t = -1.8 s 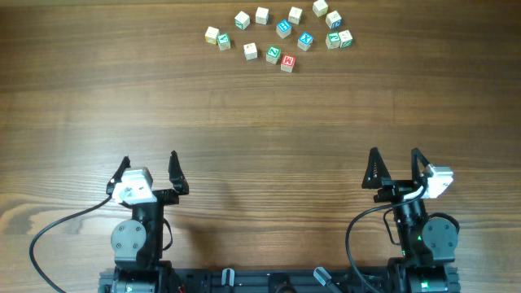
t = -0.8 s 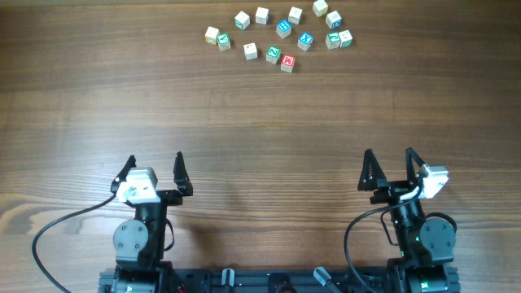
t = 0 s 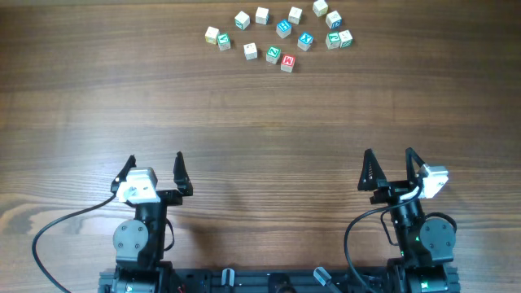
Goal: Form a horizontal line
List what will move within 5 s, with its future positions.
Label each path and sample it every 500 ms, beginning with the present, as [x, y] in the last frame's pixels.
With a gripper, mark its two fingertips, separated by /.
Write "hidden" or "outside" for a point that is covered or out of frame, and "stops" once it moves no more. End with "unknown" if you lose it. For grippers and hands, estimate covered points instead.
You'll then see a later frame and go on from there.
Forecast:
robot's left gripper: [134, 157]/[178, 154] [134, 157]/[178, 154] [134, 157]/[178, 154] [134, 157]/[178, 154] [138, 148]/[184, 150] [127, 116]/[180, 125] [152, 40]/[200, 44] outside/[256, 7] [231, 20]/[266, 23] [239, 45]/[272, 40] [237, 46]/[265, 37]

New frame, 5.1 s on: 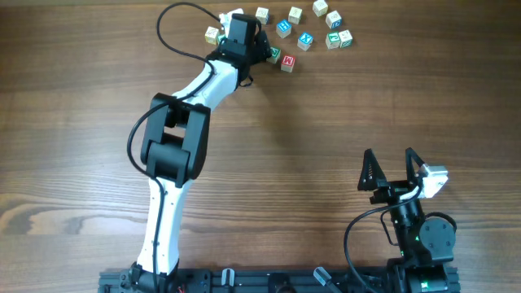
robot's left gripper: [237, 50]/[264, 41] [242, 51]/[253, 49] [218, 47]/[229, 45] [231, 123]/[241, 121] [234, 139]/[244, 138] [238, 139]/[248, 139] [238, 143]/[250, 143] [238, 146]/[253, 145] [235, 123]/[271, 124] [207, 21]/[252, 18] [210, 39]/[241, 28]

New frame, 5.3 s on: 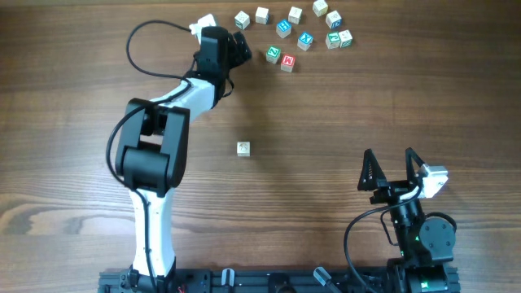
cream block with yellow side: hidden hidden hidden hidden hidden hidden hidden [260, 94] [276, 133] hidden hidden
robot's left gripper: [215, 51]/[243, 38] [215, 50]/[236, 43] [228, 52]/[236, 51] [224, 28]/[258, 22] [196, 33]/[227, 23] [205, 30]/[214, 27] [194, 9]/[203, 6] [259, 78]/[269, 77] [269, 124]/[277, 122] [263, 134]/[271, 133] [261, 135]/[272, 133]

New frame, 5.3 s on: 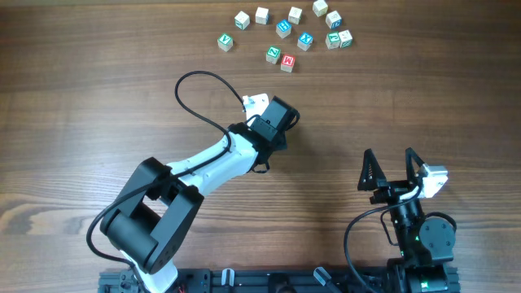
robot's left gripper: [260, 135]/[273, 133] [262, 136]/[269, 134] [260, 110]/[277, 108] [167, 108]/[213, 94] [160, 121]/[206, 107] stops
robot's right gripper: [368, 150]/[407, 149] [368, 150]/[407, 149] [369, 150]/[407, 149] [369, 150]/[405, 149] [363, 152]/[381, 154] [357, 126]/[385, 134] [342, 75]/[371, 89] [320, 41]/[352, 58] [295, 24]/[321, 37] [295, 28]/[317, 41] [298, 39]/[312, 45]

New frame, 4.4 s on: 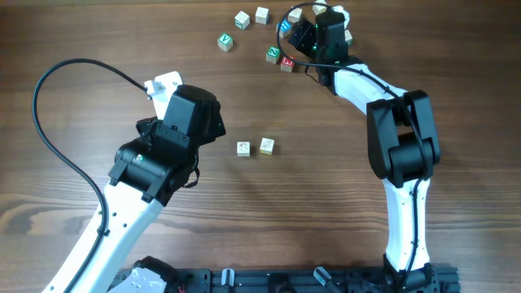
blue X letter block: hidden hidden hidden hidden [307, 41] hidden hidden hidden hidden hidden [291, 141]
robot's right gripper: [296, 26]/[317, 39] [298, 37]/[313, 44] [304, 40]/[315, 43] [299, 26]/[320, 28] [297, 37]/[315, 39] [302, 40]/[311, 41] [313, 28]/[324, 29] [322, 82]/[333, 84] [283, 136]/[293, 137] [280, 138]/[301, 141] [279, 124]/[311, 127]

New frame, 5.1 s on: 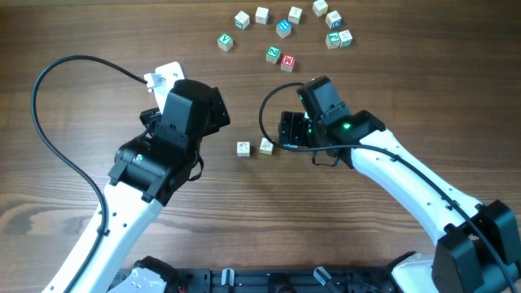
blue X letter block: [291, 141] [291, 142] [291, 142] [291, 142] [291, 142] [291, 142] [289, 142] [283, 145] [280, 146] stops
robot's left gripper: [166, 109]/[211, 95] [181, 108]/[205, 99] [205, 128]/[205, 128] [214, 136]/[214, 136] [217, 148]/[217, 148] [220, 146]/[220, 146] [221, 145]/[221, 145] [222, 145]/[223, 145] [221, 145]/[223, 144] [222, 145]/[223, 144] [228, 146]/[228, 146]
robot's right gripper: [281, 128]/[313, 131] [285, 121]/[308, 126] [294, 116]/[310, 121] [318, 119]/[319, 119] [313, 127]/[313, 128] [306, 130]/[306, 130] [300, 141]/[301, 141] [291, 143]/[291, 143] [289, 143]/[289, 143] [286, 144]/[287, 144] [292, 142]/[293, 142]

